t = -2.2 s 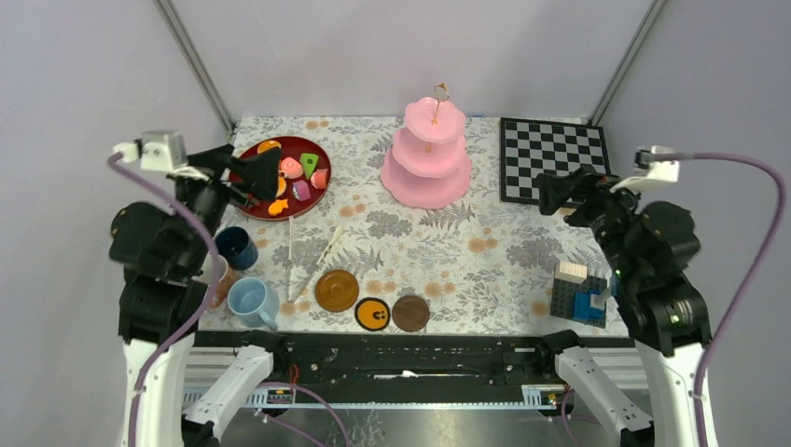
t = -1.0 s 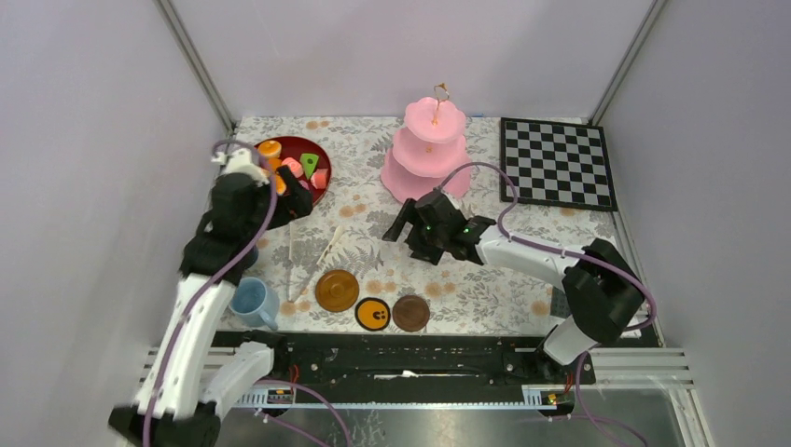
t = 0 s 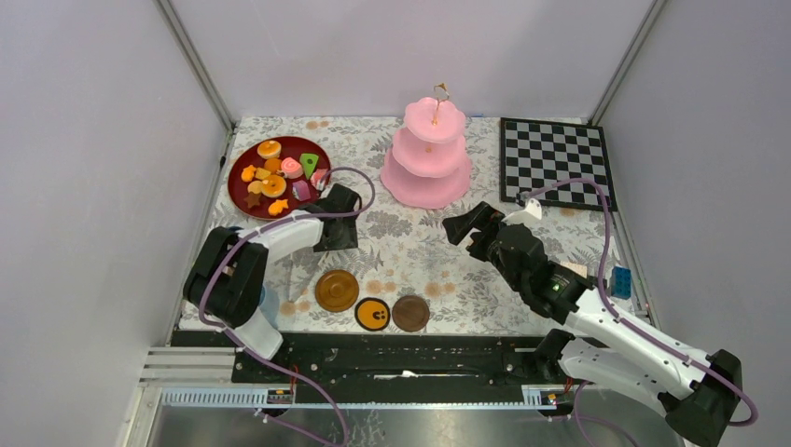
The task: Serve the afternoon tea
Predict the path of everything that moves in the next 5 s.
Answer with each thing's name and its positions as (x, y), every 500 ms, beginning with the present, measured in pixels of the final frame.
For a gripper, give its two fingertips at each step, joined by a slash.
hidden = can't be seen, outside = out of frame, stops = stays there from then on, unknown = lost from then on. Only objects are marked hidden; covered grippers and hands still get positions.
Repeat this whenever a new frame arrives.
white serving tongs: (305, 259) (320, 261) (337, 242) (351, 238) stops
amber wooden saucer: (336, 290) (356, 291) (383, 290) stops
orange smiley coaster: (372, 314) (379, 325) (382, 330) (382, 330) (382, 330) (382, 330) hidden hidden hidden hidden (404, 322)
dark brown coaster: (410, 312) (415, 312) (418, 312) (418, 312) (418, 312) (418, 312) (418, 312) (421, 310) (428, 307) hidden hidden
robot's left gripper: (327, 248)/(348, 245) (335, 238)/(336, 238) (352, 208)/(352, 208) (379, 208)/(379, 208) (365, 204)/(385, 211) (290, 186)/(328, 187) (287, 202)/(324, 201) (288, 201)/(324, 200) (293, 204)/(328, 202) (308, 226)/(341, 220) (326, 239)/(357, 234)
robot's right gripper: (445, 220)/(472, 233) (445, 221)/(473, 233) (448, 222)/(476, 233) (452, 225)/(481, 234) (409, 284)/(435, 270) (364, 323)/(388, 303) (358, 342)/(376, 321) (369, 339)/(384, 321) (378, 332)/(393, 316) (390, 332)/(407, 303) (395, 316)/(417, 286)

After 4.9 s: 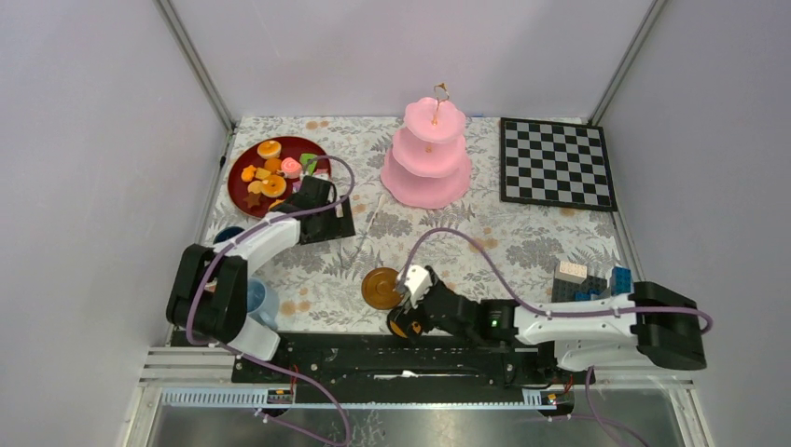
white serving tongs: (351, 238) (351, 238) (351, 238) (343, 221) (332, 200) (321, 178) (303, 180) (291, 179) (286, 177) (290, 180) (294, 187)
robot's left gripper: (321, 238)/(353, 233) (333, 242)/(364, 241) (344, 240)/(375, 238) (346, 239)/(364, 237) (351, 231)/(366, 231) (330, 193)/(345, 191) (292, 198)/(308, 194) (281, 189)/(295, 184) (286, 196)/(299, 192) (291, 208)/(304, 204) (290, 210)/(302, 206)
robot's right gripper: (394, 319)/(415, 290) (401, 311)/(424, 281) (407, 311)/(431, 282) (410, 303)/(437, 277) (414, 298)/(442, 273) (417, 294)/(446, 271) (405, 261)/(439, 247) (427, 248)/(460, 238) (456, 232)/(493, 227) (470, 229)/(508, 226) (475, 229)/(513, 227)

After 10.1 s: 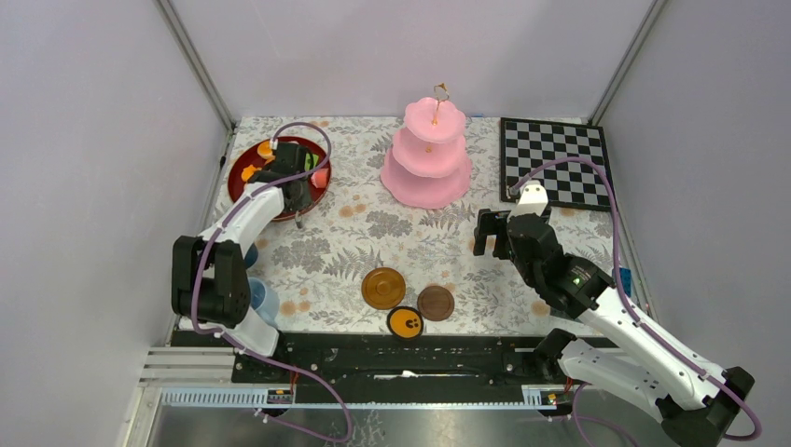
white serving tongs: (300, 188) (323, 188) (346, 189) (367, 186) (388, 183) (400, 176) (405, 174) (399, 178) (390, 182) stops
robot's left gripper: (299, 206)/(299, 206) (295, 200)/(298, 199) (347, 192)/(351, 193) (373, 197)/(377, 198) (383, 192)/(386, 193) (396, 177)/(399, 179) (396, 172)/(406, 177) (375, 188)/(401, 196) (377, 186)/(395, 190) (386, 190)/(390, 191) (388, 191)/(390, 192)
robot's right gripper: (476, 230)/(515, 227) (476, 230)/(514, 227) (477, 230)/(515, 227) (479, 228)/(518, 226) (478, 229)/(517, 227) (478, 231)/(517, 229) (479, 230)/(518, 229) (480, 230)/(519, 228) (478, 231)/(516, 229) (453, 235)/(488, 235) (433, 221)/(451, 231)

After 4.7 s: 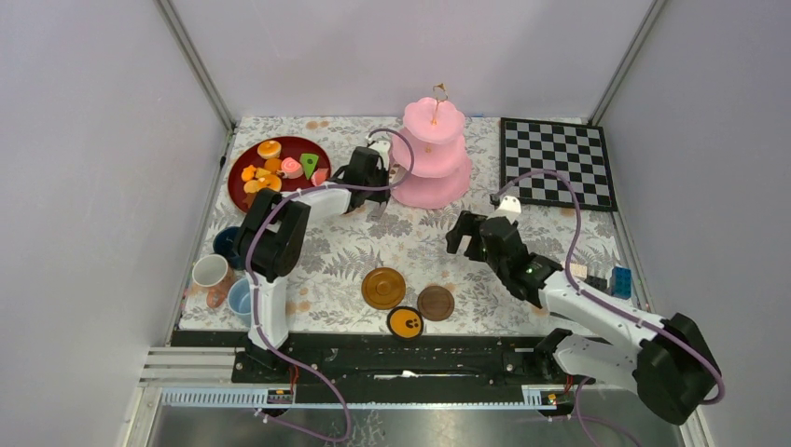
white serving tongs: (388, 184) (389, 182) (389, 182) (388, 182) (387, 183) (387, 183) (386, 184) (384, 187) (380, 198) (369, 211) (354, 213)
robot's left gripper: (387, 192)/(388, 192) (389, 191)/(391, 191) (389, 190)/(390, 190) (388, 191)/(390, 191) (390, 194)/(392, 194) (390, 199)/(392, 199) (389, 196)/(391, 196) (385, 196)/(387, 195) (378, 205)/(379, 205) (368, 220)/(369, 219) (350, 222)/(352, 221)
robot's right gripper: (448, 235)/(480, 240) (424, 212)/(436, 221) (405, 193)/(412, 203) (396, 189)/(402, 199) (393, 187)/(396, 191) (396, 193)/(396, 193) (396, 193)/(396, 193) (395, 193)/(395, 193) (385, 199)/(385, 199) (374, 212)/(374, 212) (362, 213)/(362, 213)

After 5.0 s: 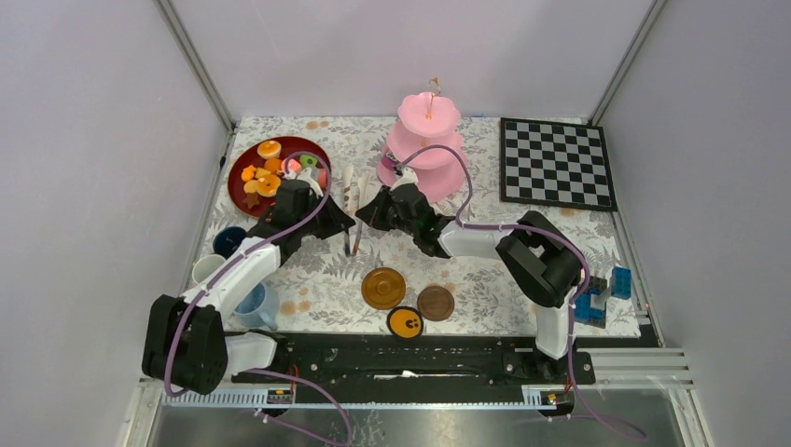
white serving tongs: (353, 214) (345, 214) (336, 217) (351, 218) (366, 218) (368, 220) (367, 222) (367, 222) (365, 227) (362, 238) (362, 239)
robot's left gripper: (349, 222)/(351, 221) (340, 221)/(342, 220) (333, 226)/(334, 225) (325, 224)/(344, 217) (323, 230)/(348, 223) (341, 238)/(362, 230) (352, 229)/(369, 227) (351, 226)/(361, 225) (351, 220)/(351, 220) (340, 229)/(340, 229) (340, 233)/(340, 233)
robot's right gripper: (361, 213)/(361, 213) (354, 213)/(354, 213) (347, 217)/(347, 218) (379, 230)/(380, 230) (381, 212)/(381, 212) (372, 216)/(372, 216) (373, 220)/(373, 220) (373, 222)/(373, 222) (379, 219)/(379, 219) (376, 228)/(376, 228) (375, 231)/(375, 231)

